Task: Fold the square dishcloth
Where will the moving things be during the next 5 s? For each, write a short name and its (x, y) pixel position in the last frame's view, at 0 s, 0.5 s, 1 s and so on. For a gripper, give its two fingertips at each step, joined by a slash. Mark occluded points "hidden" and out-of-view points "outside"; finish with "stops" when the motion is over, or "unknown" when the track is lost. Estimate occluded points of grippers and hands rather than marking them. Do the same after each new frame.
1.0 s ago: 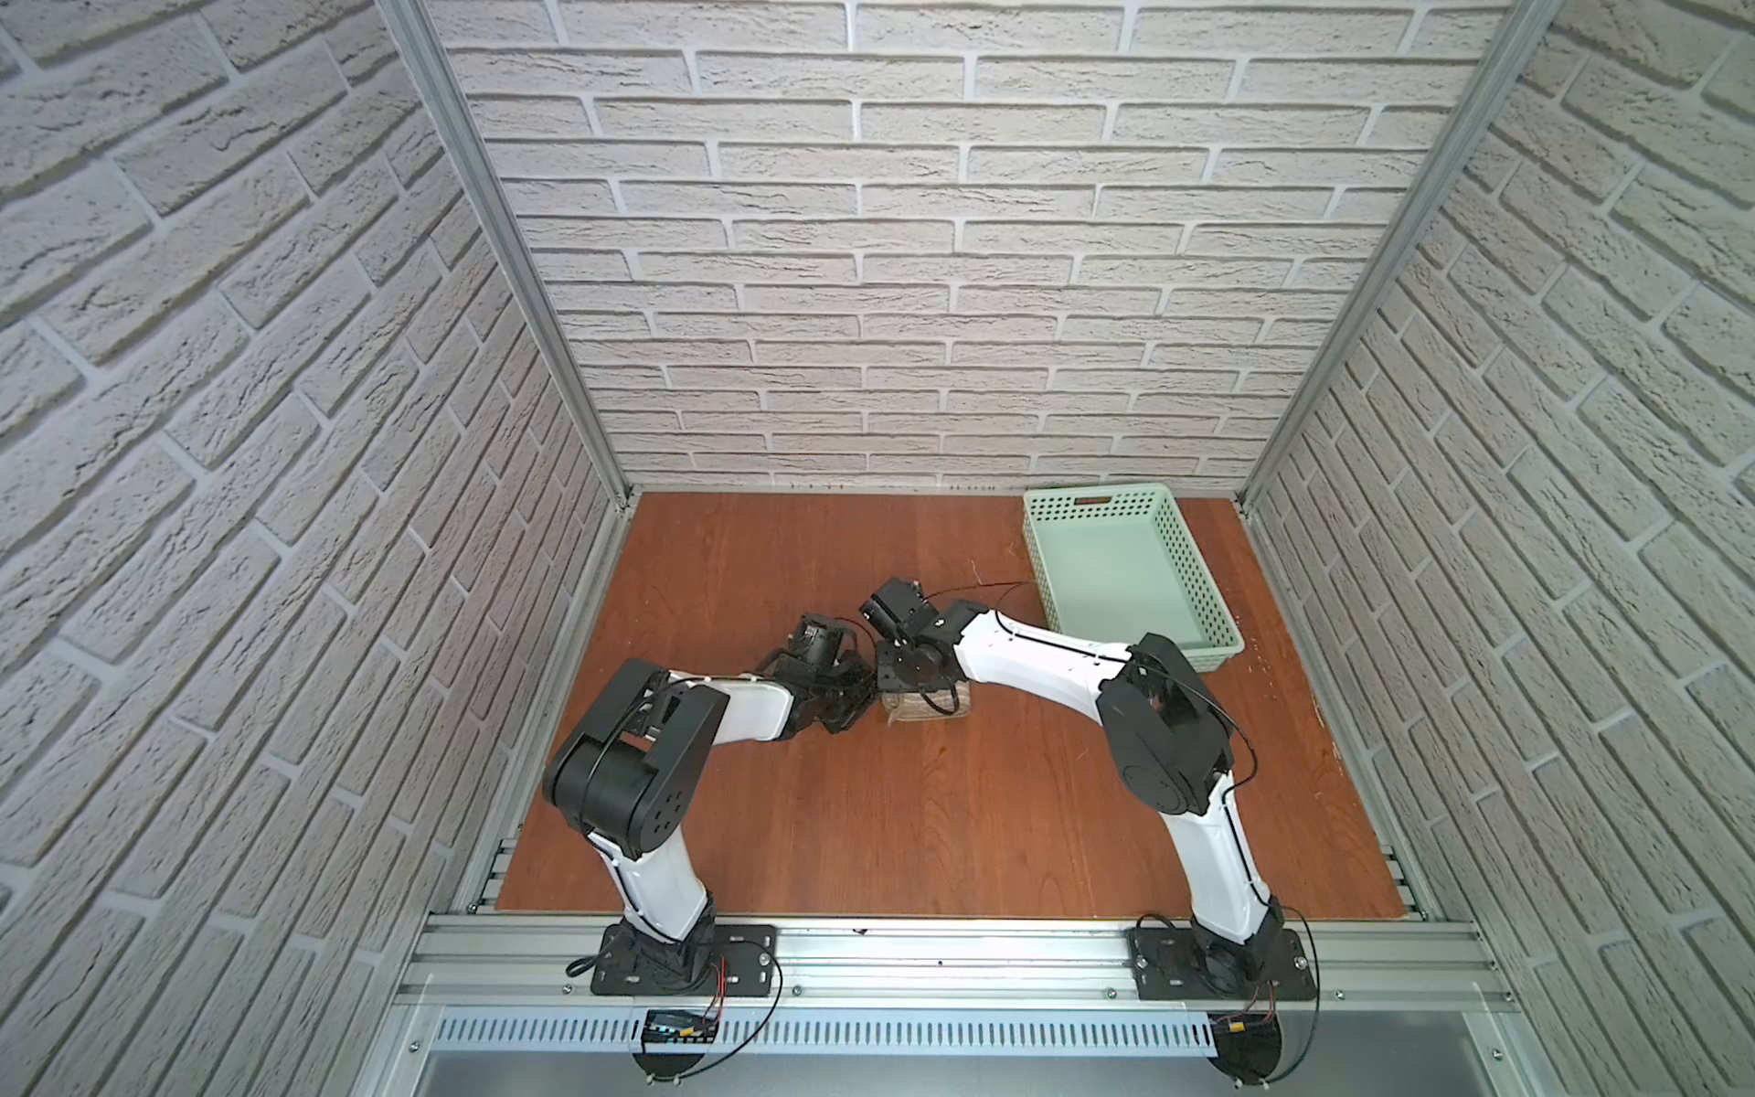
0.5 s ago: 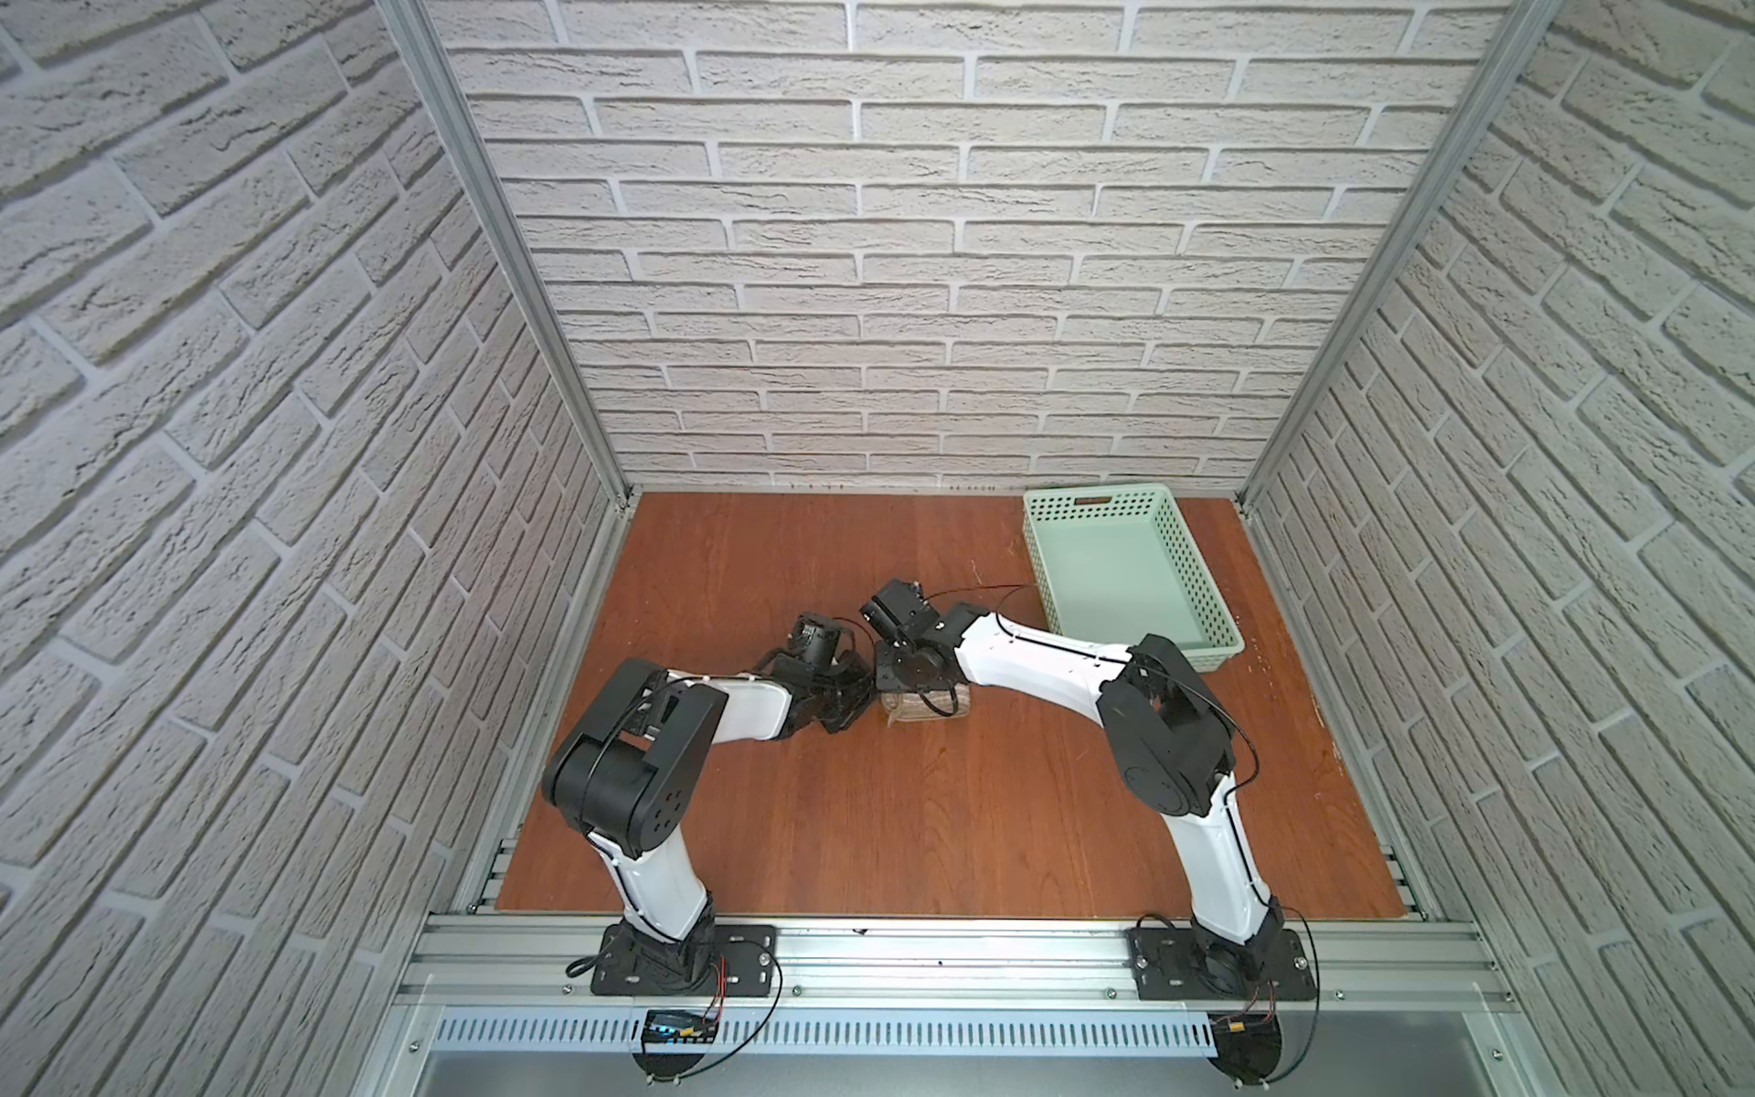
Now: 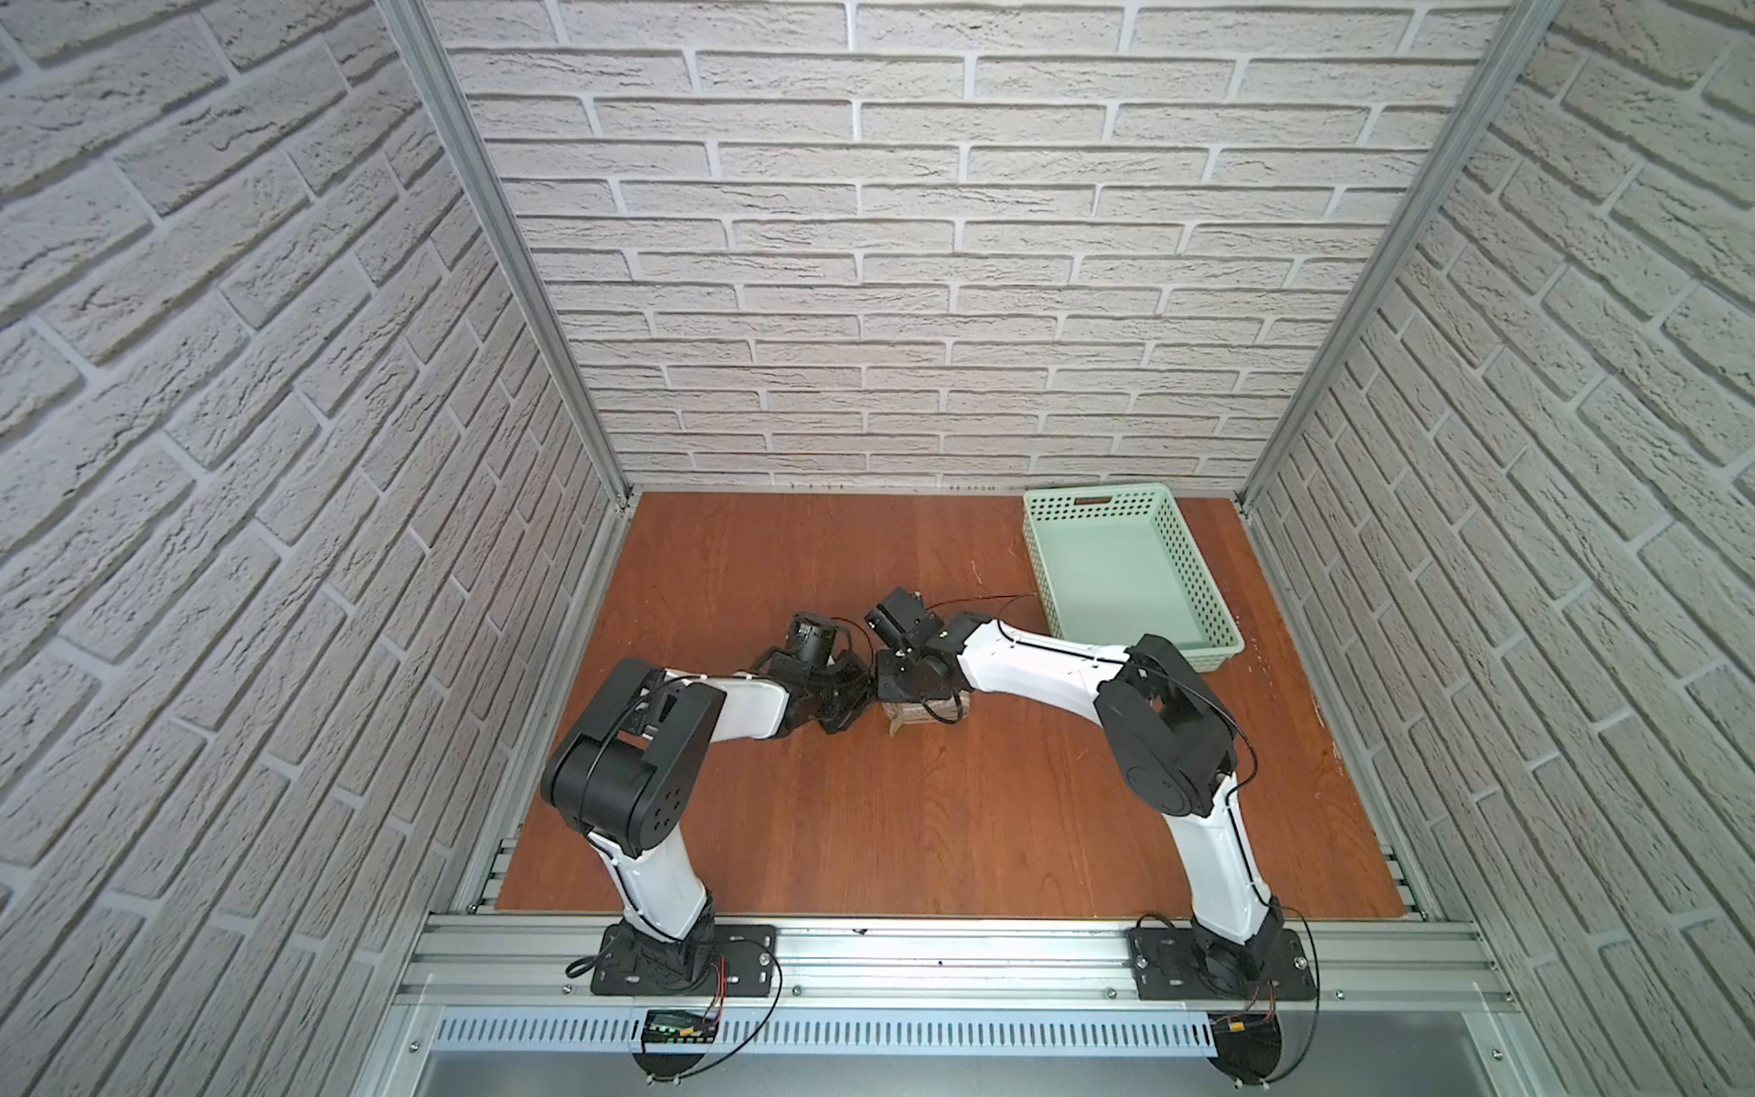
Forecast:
left gripper: (877, 686)/(869, 708) (877, 686)/(869, 708) (877, 686)/(869, 708) (877, 682)/(869, 704) (875, 667)/(865, 689) (894, 654)/(880, 675) (901, 648)/(886, 668) (894, 640)/(880, 659) (888, 621)/(872, 642) (857, 587)/(858, 613) (791, 586)/(809, 619)
right gripper: (886, 699)/(886, 683) (886, 697)/(886, 680) (886, 694)/(886, 675) (887, 690)/(887, 668) (908, 669)/(910, 647) (939, 681)/(942, 659) (951, 704)/(954, 683) (947, 712)/(949, 693) (948, 709)/(951, 689) (974, 678)/(977, 654) (1025, 648)/(1032, 617)

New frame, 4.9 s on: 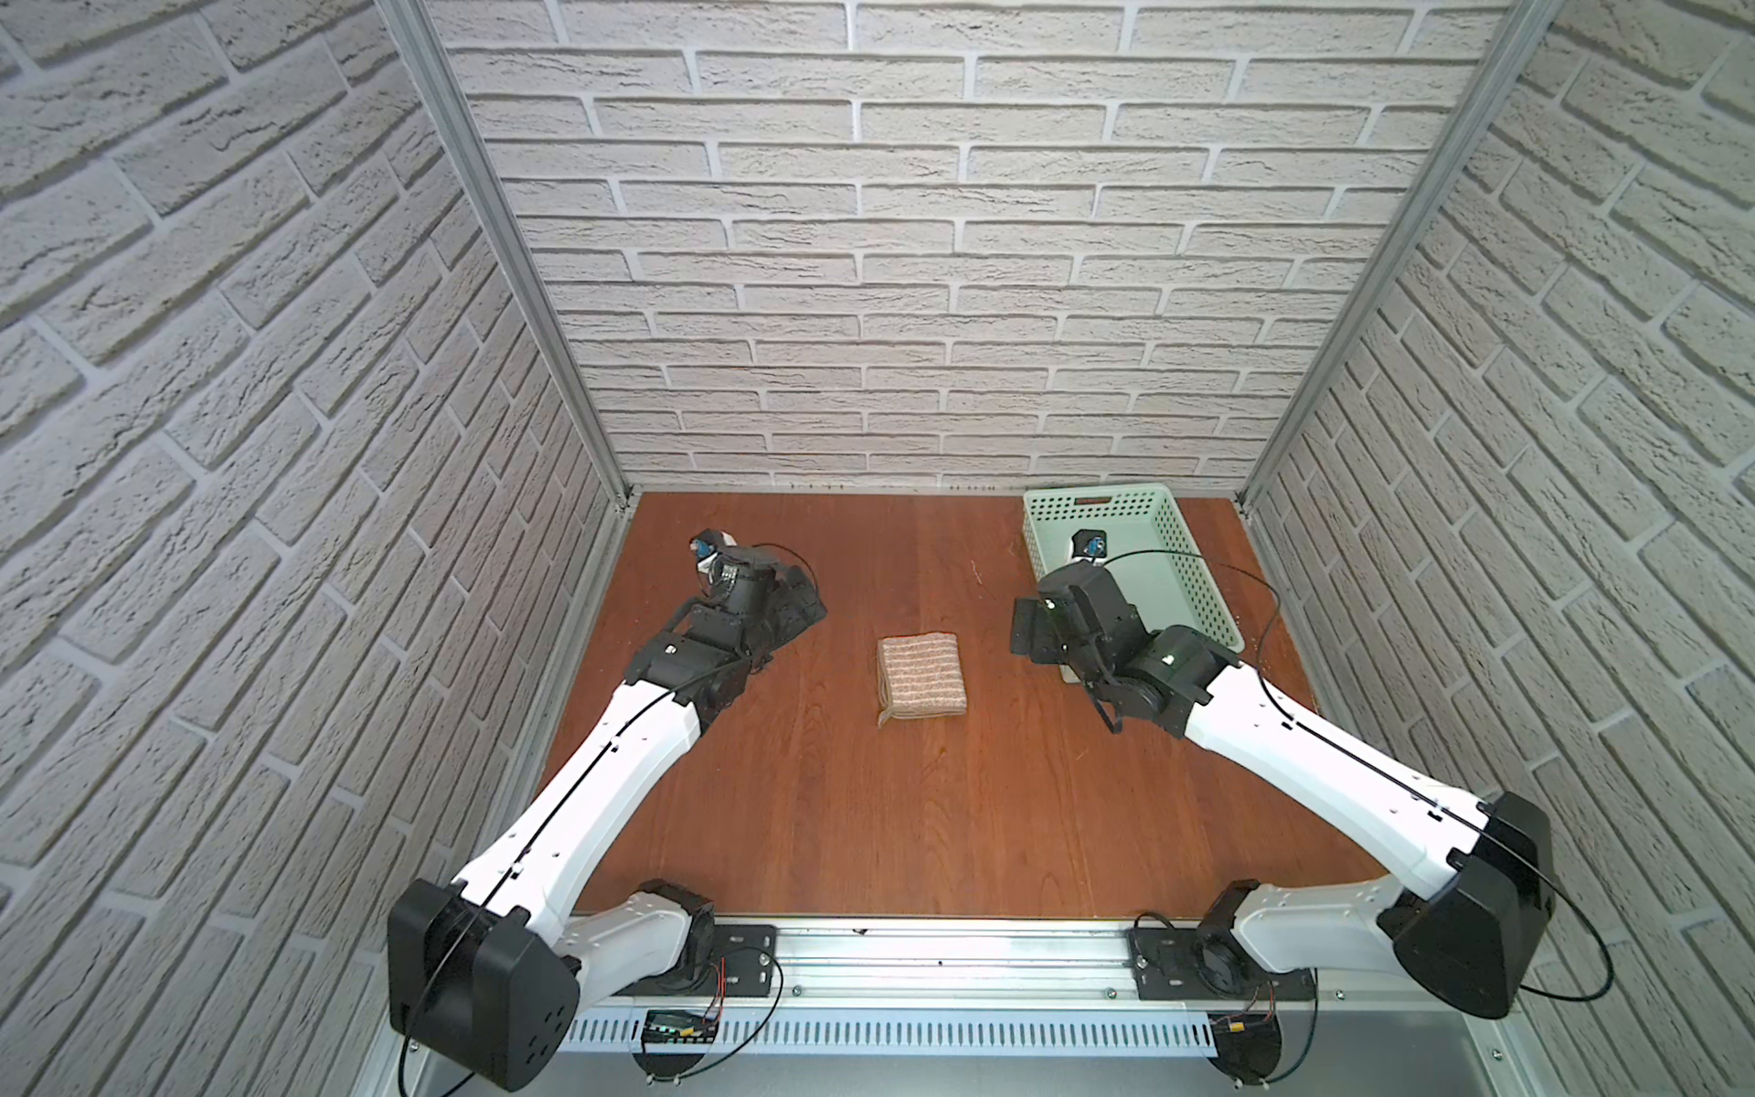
left gripper: (806, 579)/(823, 612) (728, 615)/(754, 648) (690, 618)/(719, 646) (673, 616)/(707, 649) (683, 620)/(716, 653) (688, 625)/(727, 647) (683, 632)/(727, 639) (678, 645)/(729, 644) (682, 656)/(738, 651) stops
right gripper: (1012, 650)/(1017, 620) (1080, 641)/(1091, 606) (1119, 636)/(1135, 602) (1139, 641)/(1158, 608) (1122, 636)/(1141, 603) (1111, 631)/(1127, 595) (1109, 634)/(1123, 596) (1129, 645)/(1142, 607) (1124, 663)/(1131, 624) stops

